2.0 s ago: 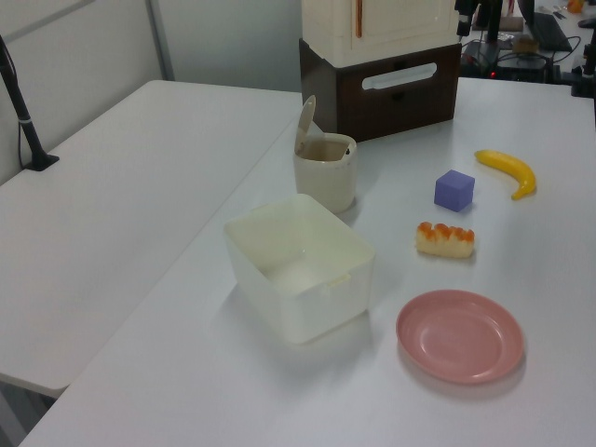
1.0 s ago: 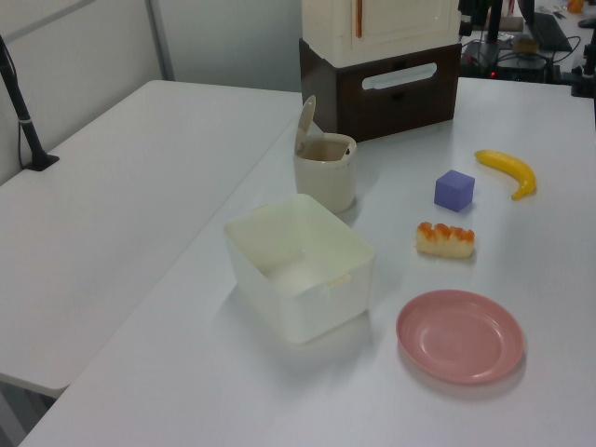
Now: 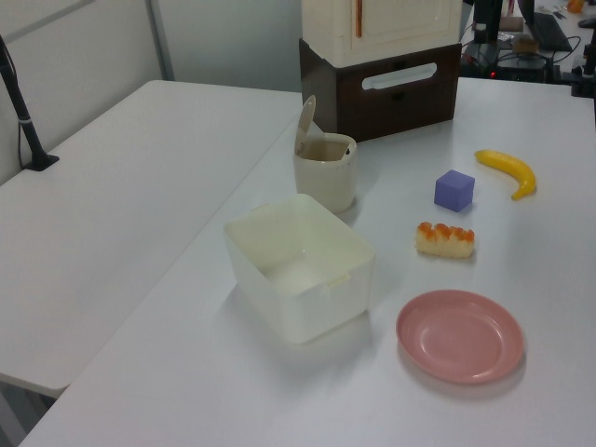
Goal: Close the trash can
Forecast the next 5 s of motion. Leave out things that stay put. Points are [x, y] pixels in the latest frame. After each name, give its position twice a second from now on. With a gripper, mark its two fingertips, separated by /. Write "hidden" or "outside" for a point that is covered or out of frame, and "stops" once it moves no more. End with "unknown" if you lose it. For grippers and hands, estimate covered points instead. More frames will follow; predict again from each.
gripper: [485, 30]/[480, 43] [489, 27]/[484, 41] [495, 26]/[495, 41] [476, 22]/[472, 33] [436, 41]/[436, 41] [387, 62]/[387, 62] [326, 61]/[326, 61] [295, 77]/[295, 77] [292, 97]/[292, 97] [301, 111]/[301, 111] [312, 116]/[312, 116]

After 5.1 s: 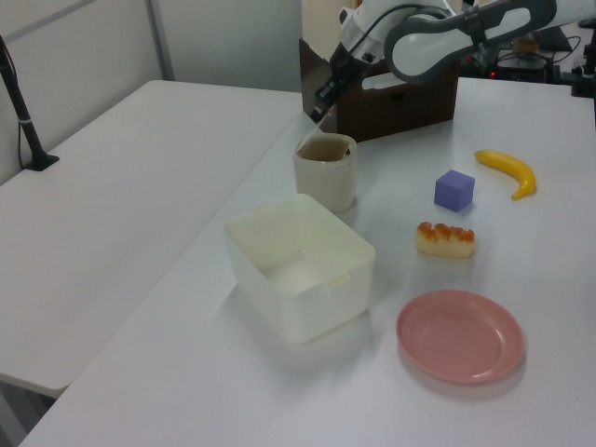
gripper: [316, 118]/[315, 118] [333, 138]/[333, 139] [341, 144]/[341, 144] [348, 118]/[348, 118] [354, 117]/[354, 117] [338, 100]/[338, 100] [315, 93]/[314, 93] [309, 110]/[309, 110] [303, 90]/[303, 90] [299, 102]/[299, 102] [302, 106]/[302, 106]

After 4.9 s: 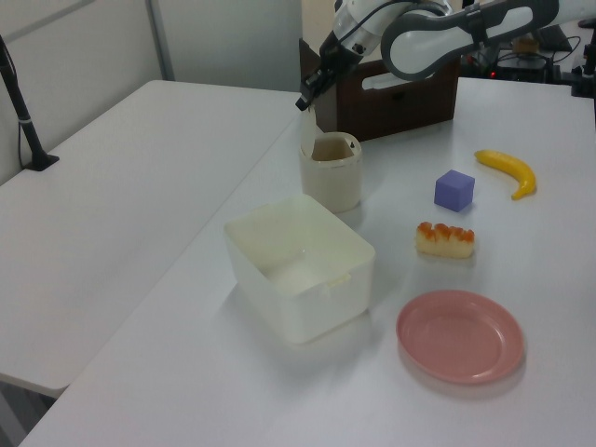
gripper: [300, 107]/[300, 107] [314, 113]/[314, 113] [326, 121]/[326, 121] [339, 137]/[339, 137] [342, 141]/[342, 142] [343, 143]/[343, 143] [343, 142]/[343, 142] [344, 141]/[344, 141] [345, 141]/[344, 141] [343, 140]/[343, 140] [344, 120]/[343, 120]

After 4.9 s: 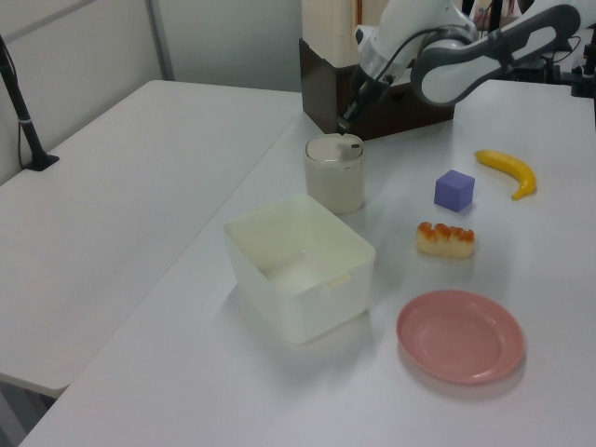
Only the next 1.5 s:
gripper: [340, 132]/[340, 132] [403, 68]/[403, 68] [475, 33]/[468, 37] [488, 19]/[471, 30]

